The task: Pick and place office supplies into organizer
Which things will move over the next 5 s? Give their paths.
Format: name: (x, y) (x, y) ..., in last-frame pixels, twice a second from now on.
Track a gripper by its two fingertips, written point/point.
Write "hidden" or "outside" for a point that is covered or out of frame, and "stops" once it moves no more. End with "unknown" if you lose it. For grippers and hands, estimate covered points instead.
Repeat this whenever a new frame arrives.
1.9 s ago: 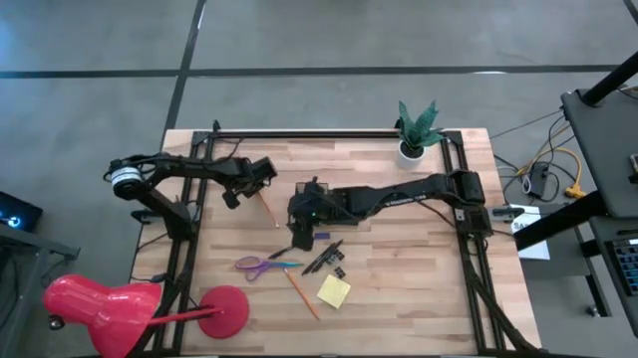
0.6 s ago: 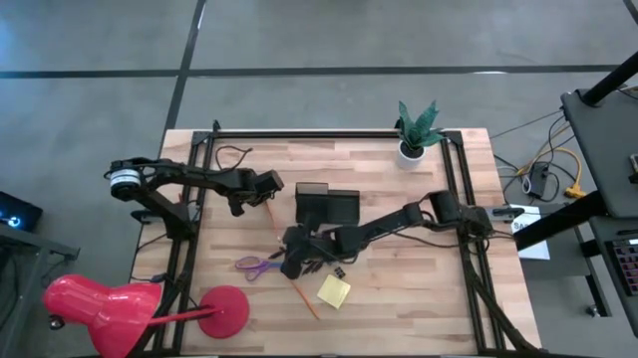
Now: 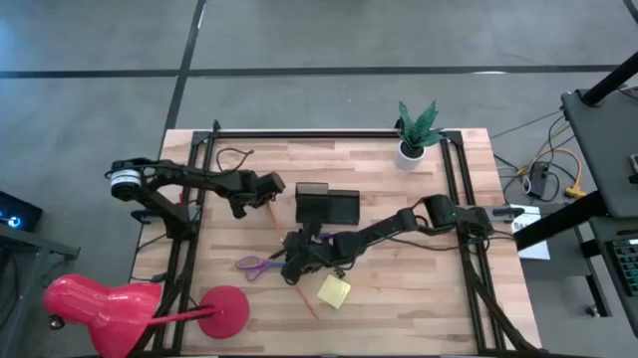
orange pencil: (275, 222) (277, 222) (277, 223) (277, 223) (278, 223) (278, 223) (281, 222) (284, 221) (289, 219) (293, 216) (288, 213)
robot's right gripper: (281, 249)/(286, 239) (281, 247)/(286, 238) (282, 242)/(285, 236) (281, 241)/(283, 237) (280, 239)/(282, 234) (283, 233)/(284, 231) (289, 231)/(290, 230) (292, 230)/(292, 230) (297, 223)/(297, 223) (302, 220)/(303, 219) (312, 215)/(314, 211)

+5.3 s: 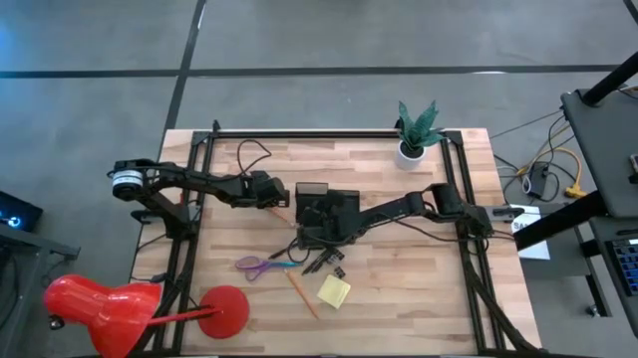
robot's left gripper: (274, 198)/(274, 198) (278, 202)/(278, 202) (268, 207)/(269, 209) (259, 197)/(259, 205) (251, 201)/(251, 202) (256, 198)/(256, 198) (255, 196)/(255, 196) (255, 197)/(255, 197) (254, 200)/(254, 200) stops
robot's right gripper: (317, 212)/(319, 206) (311, 230)/(311, 224) (313, 228)/(313, 222) (319, 232)/(318, 225) (320, 230)/(320, 225) (322, 229)/(321, 224) (322, 229)/(322, 224) (322, 229)/(321, 225) (321, 229)/(321, 225) (298, 239)/(297, 233) (286, 235)/(287, 227)

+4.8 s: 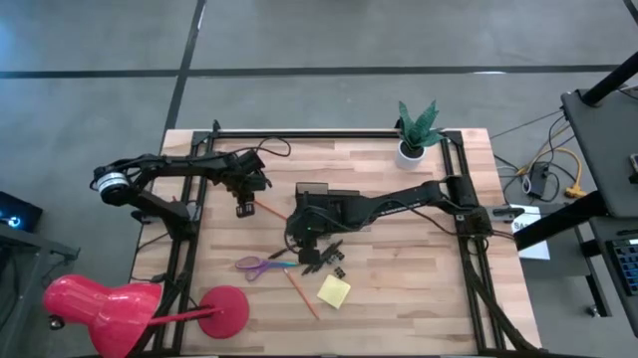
robot's left gripper: (252, 203)/(252, 203) (251, 202)/(251, 202) (251, 202)/(251, 202) (252, 201)/(252, 201) (253, 201)/(253, 201) (254, 201)/(254, 201) (254, 201)/(254, 201) (258, 200)/(258, 200) (256, 202)/(256, 202) (263, 186)/(263, 186) (256, 168)/(256, 168)
robot's right gripper: (291, 239)/(291, 231) (285, 229)/(286, 220) (286, 227)/(286, 217) (296, 216)/(296, 206) (295, 237)/(296, 228) (301, 227)/(302, 218) (297, 224)/(298, 216) (295, 227)/(296, 220) (295, 218)/(295, 217) stops

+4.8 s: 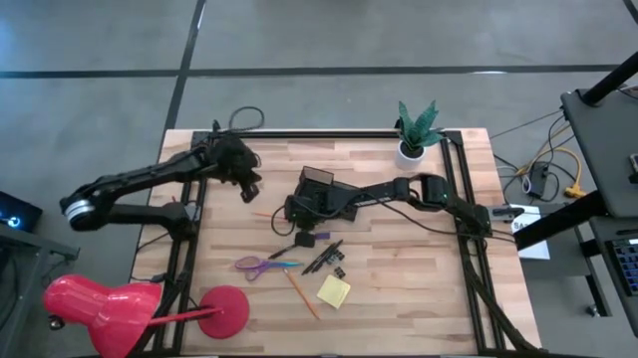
orange pencil: (275, 217) (297, 205) (315, 194) (320, 188) stops
robot's left gripper: (261, 176)/(261, 176) (245, 159)/(245, 159) (237, 156)/(237, 156) (234, 160)/(234, 160) (237, 160)/(237, 160) (237, 161)/(237, 161) stops
robot's right gripper: (298, 222)/(298, 222) (309, 204)/(309, 203) (344, 163)/(344, 162) (350, 162)/(350, 161) (353, 168)/(352, 168) (349, 164)/(349, 164) (348, 175)/(348, 174) (348, 182)/(347, 182) (340, 184)/(336, 177) (349, 252)/(346, 242) (339, 261)/(333, 253)

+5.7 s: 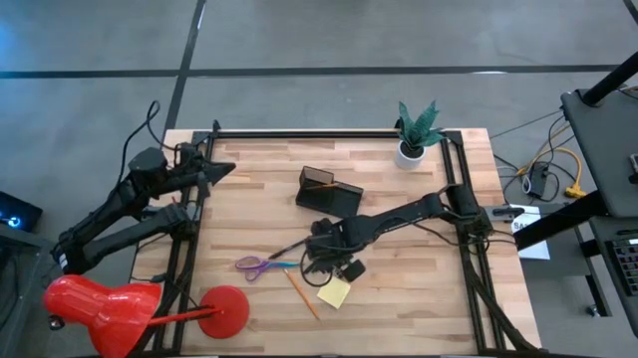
robot's right gripper: (332, 257)/(329, 253) (331, 255)/(331, 255) (324, 248)/(324, 248) (313, 191)/(313, 191) (317, 190)/(317, 189) (340, 224)/(338, 221) (336, 241)/(338, 230) (332, 261)/(335, 250) (337, 265)/(340, 254) (336, 259)/(339, 252) (336, 254)/(336, 252)

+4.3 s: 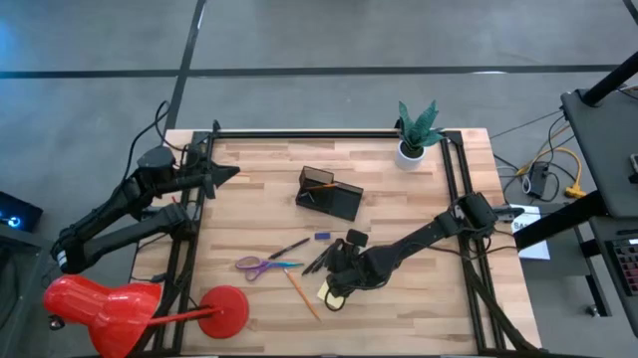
robot's right gripper: (334, 261)/(337, 252) (336, 257)/(337, 253) (335, 250)/(335, 250) (323, 214)/(323, 214) (319, 195)/(319, 195) (318, 192)/(318, 192) (317, 197)/(319, 194) (342, 251)/(339, 240) (343, 281)/(337, 271) (337, 280)/(333, 268) (335, 279)/(331, 268)

